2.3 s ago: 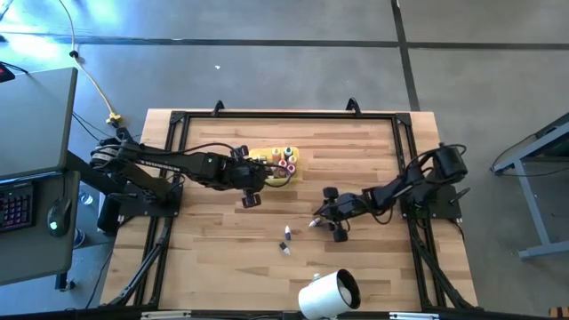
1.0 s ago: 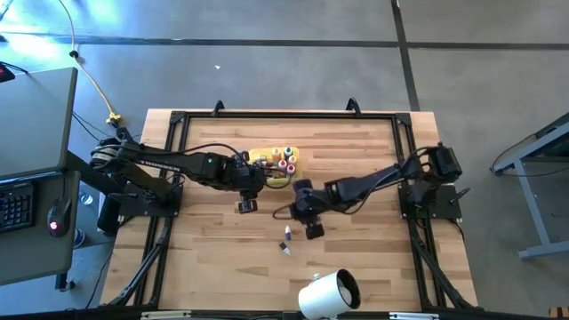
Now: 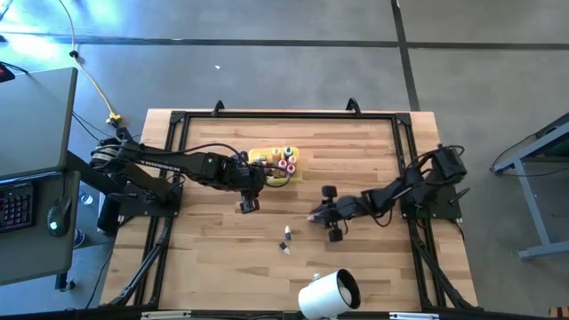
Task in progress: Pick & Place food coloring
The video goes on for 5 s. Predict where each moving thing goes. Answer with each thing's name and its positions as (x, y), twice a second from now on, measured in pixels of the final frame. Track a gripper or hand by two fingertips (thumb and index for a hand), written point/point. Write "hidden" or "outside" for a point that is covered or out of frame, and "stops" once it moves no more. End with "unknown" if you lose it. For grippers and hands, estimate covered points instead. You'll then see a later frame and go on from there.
red food coloring bottle: (314, 218) (311, 221) (312, 217) (313, 214) (318, 215) (325, 214) (326, 213) (326, 211) (311, 195) hidden hidden
robot's left gripper: (257, 178)/(259, 188) (257, 178)/(259, 188) (257, 178)/(259, 188) (257, 178)/(259, 188) (257, 178)/(259, 188) (256, 174)/(259, 184) (254, 167)/(257, 177) (256, 171)/(260, 180) (253, 170)/(256, 179) (248, 154)/(253, 163) (247, 157)/(252, 166)
robot's right gripper: (311, 221)/(310, 214) (308, 222)/(307, 216) (306, 220)/(305, 218) (305, 216)/(305, 214) (313, 219)/(313, 211) (317, 208)/(317, 199) (332, 215)/(330, 207) (327, 215)/(324, 208) (319, 208)/(319, 204) (274, 166)/(274, 162) (267, 166)/(267, 158)

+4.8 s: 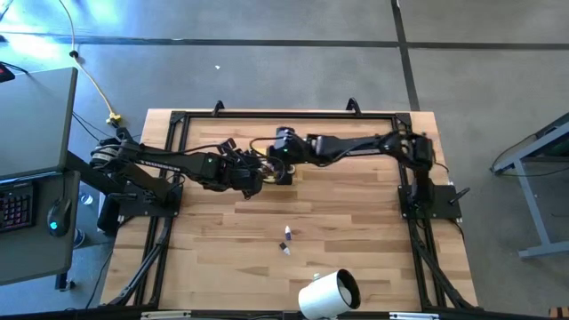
robot's left gripper: (248, 155)/(253, 164) (251, 175)/(254, 185) (272, 226)/(270, 236) (279, 238)/(276, 248) (285, 243)/(281, 253) (285, 245)/(283, 250) (273, 210)/(273, 215) (262, 162)/(265, 168) (274, 167)/(276, 177) (287, 207)/(283, 218) (292, 231)/(287, 240)
robot's right gripper: (269, 162)/(269, 155) (283, 157)/(284, 148) (326, 169)/(328, 159) (329, 208)/(328, 198) (333, 202)/(332, 191) (333, 202)/(332, 191) (333, 202)/(332, 191) (333, 203)/(332, 192) (330, 196)/(330, 186) (324, 191)/(325, 181) (324, 190)/(326, 181)

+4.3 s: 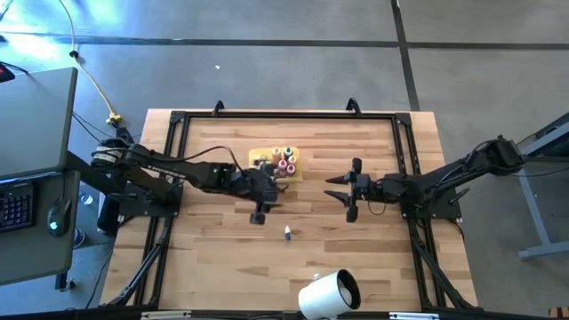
blue food coloring bottle: (288, 233) hidden hidden hidden hidden hidden hidden hidden hidden hidden (265, 164)
robot's left gripper: (285, 191)/(283, 202) (293, 225)/(288, 235) (292, 233)/(287, 241) (292, 234)/(289, 239) (288, 218)/(287, 223) (274, 167)/(275, 172) (272, 158)/(274, 164) (279, 150)/(284, 161) (296, 147)/(300, 160) (268, 155)/(272, 168) (256, 180)/(260, 192)

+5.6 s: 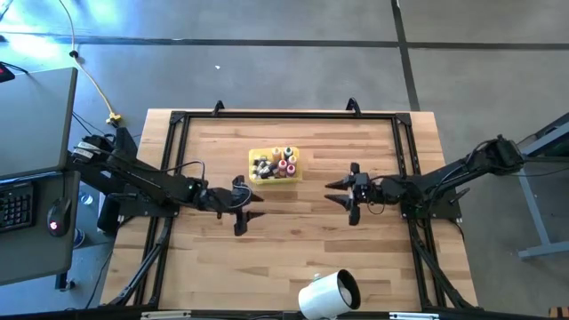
robot's left gripper: (264, 200)/(265, 213) (266, 205)/(266, 217) (266, 205)/(266, 217) (265, 202)/(266, 214) (261, 178)/(265, 190) (264, 170)/(269, 179) (266, 167)/(272, 175) (269, 168)/(273, 176) (250, 175)/(250, 187) (227, 179)/(226, 191) (228, 183)/(226, 196)
robot's right gripper: (324, 195)/(325, 186) (329, 217)/(327, 208) (328, 214)/(327, 205) (329, 216)/(328, 206) (334, 181)/(338, 172) (343, 166)/(348, 157) (346, 167)/(351, 159) (344, 179)/(346, 169) (357, 181)/(358, 171) (368, 183)/(368, 173) (359, 189)/(359, 180)

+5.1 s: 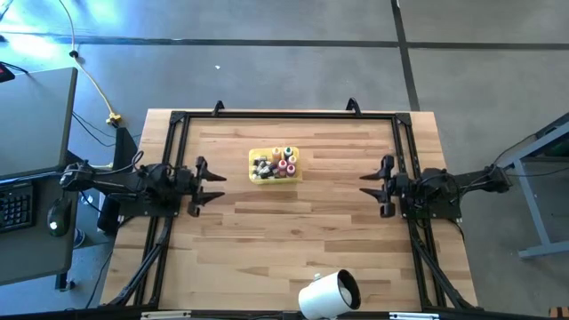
human hand: outside outside outside outside outside outside outside outside (43, 212)/(55, 214) (53, 208)/(68, 211) (53, 208)/(68, 211)

